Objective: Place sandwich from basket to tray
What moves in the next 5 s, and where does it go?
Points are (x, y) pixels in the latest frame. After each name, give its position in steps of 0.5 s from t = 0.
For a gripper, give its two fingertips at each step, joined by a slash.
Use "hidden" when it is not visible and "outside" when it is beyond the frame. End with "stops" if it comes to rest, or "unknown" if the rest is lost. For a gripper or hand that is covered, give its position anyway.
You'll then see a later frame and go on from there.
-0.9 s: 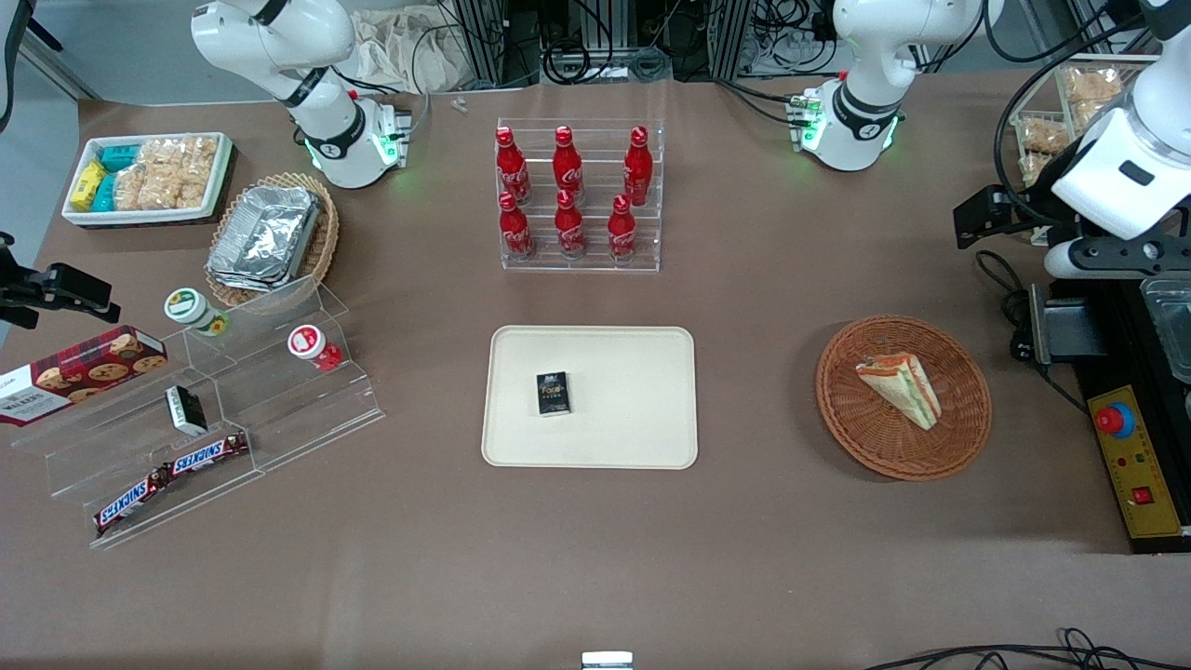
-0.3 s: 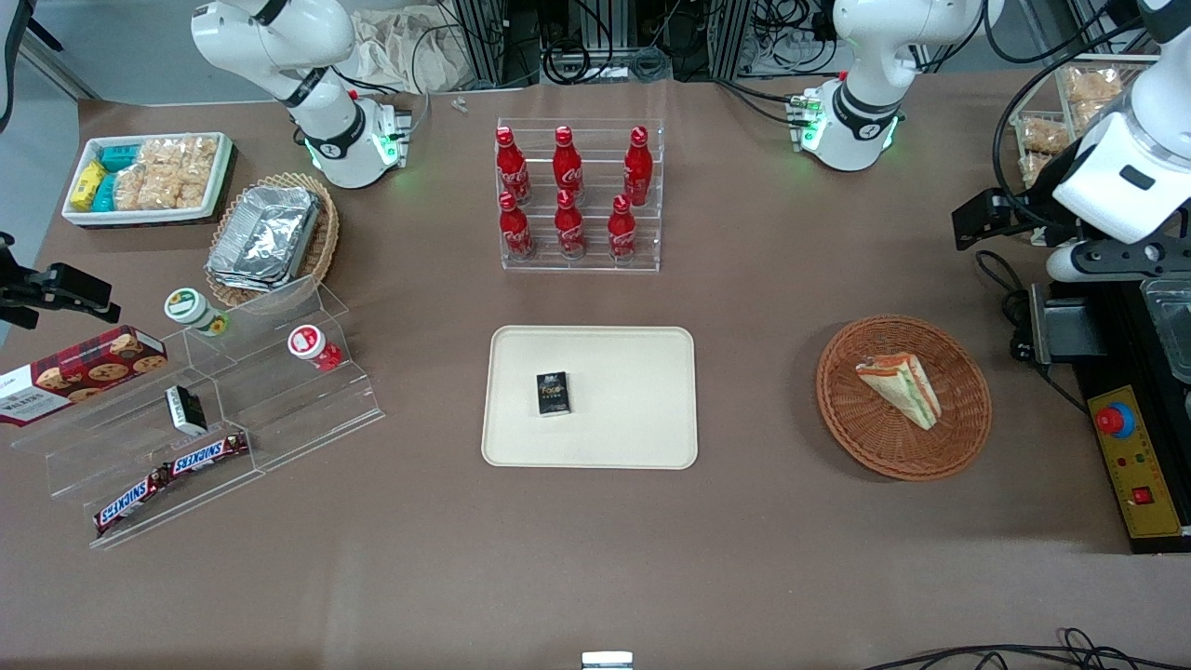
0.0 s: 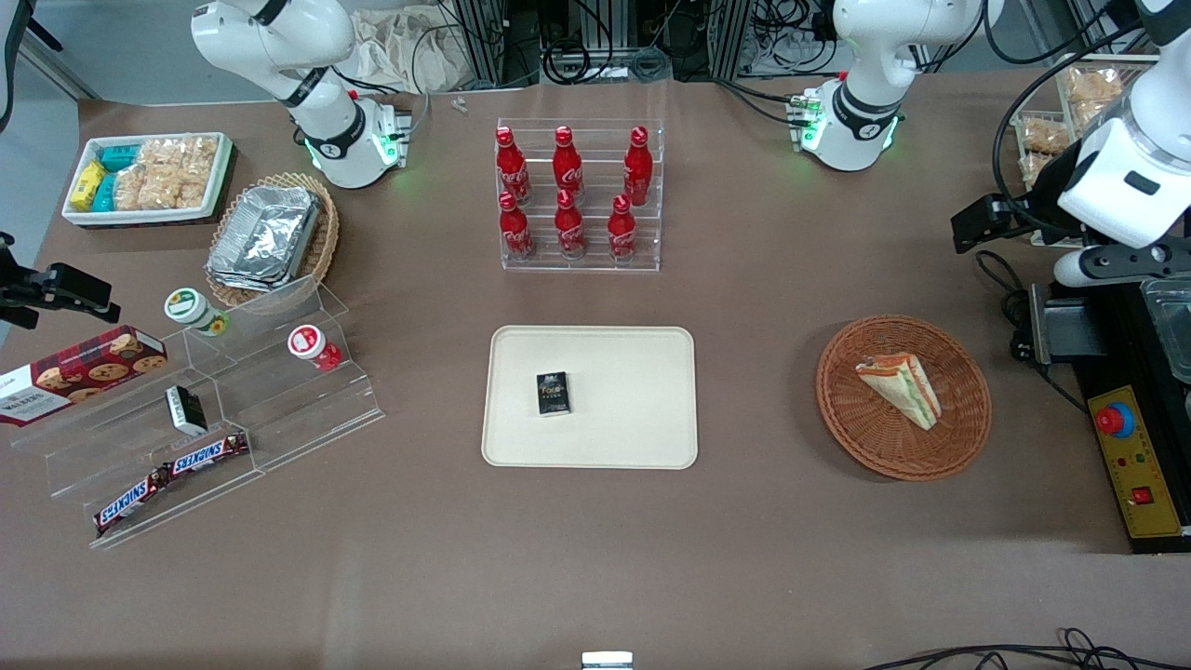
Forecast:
gripper: (961, 258)/(1039, 250) (949, 266)/(1019, 246) (949, 297)/(1012, 273) (926, 333)/(980, 306) (910, 353)/(958, 327) (898, 378)/(940, 349) (894, 392)/(933, 359) (889, 395)/(926, 361) (888, 396)/(924, 362) (891, 396)/(919, 369) (898, 388)/(908, 379)

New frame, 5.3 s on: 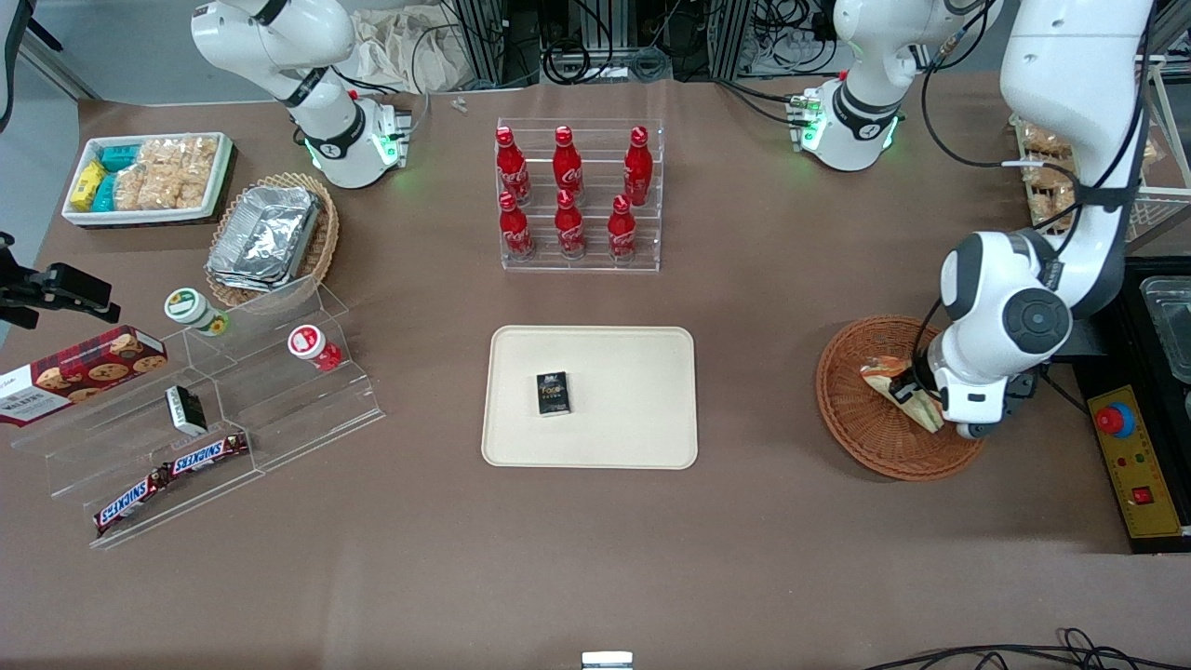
wrapped triangular sandwich: (908, 391) (891, 377) (848, 366) (778, 368) (724, 380) (674, 392) stops
gripper: (904, 389)/(912, 382) (912, 373)/(920, 366) (846, 354)/(858, 349) (759, 340)/(771, 338) (691, 346)/(703, 346) (666, 373)/(678, 374) (665, 381)/(677, 382) (657, 382)/(682, 384) (645, 384)/(695, 388) (687, 409)/(745, 408) (762, 381)/(828, 371)

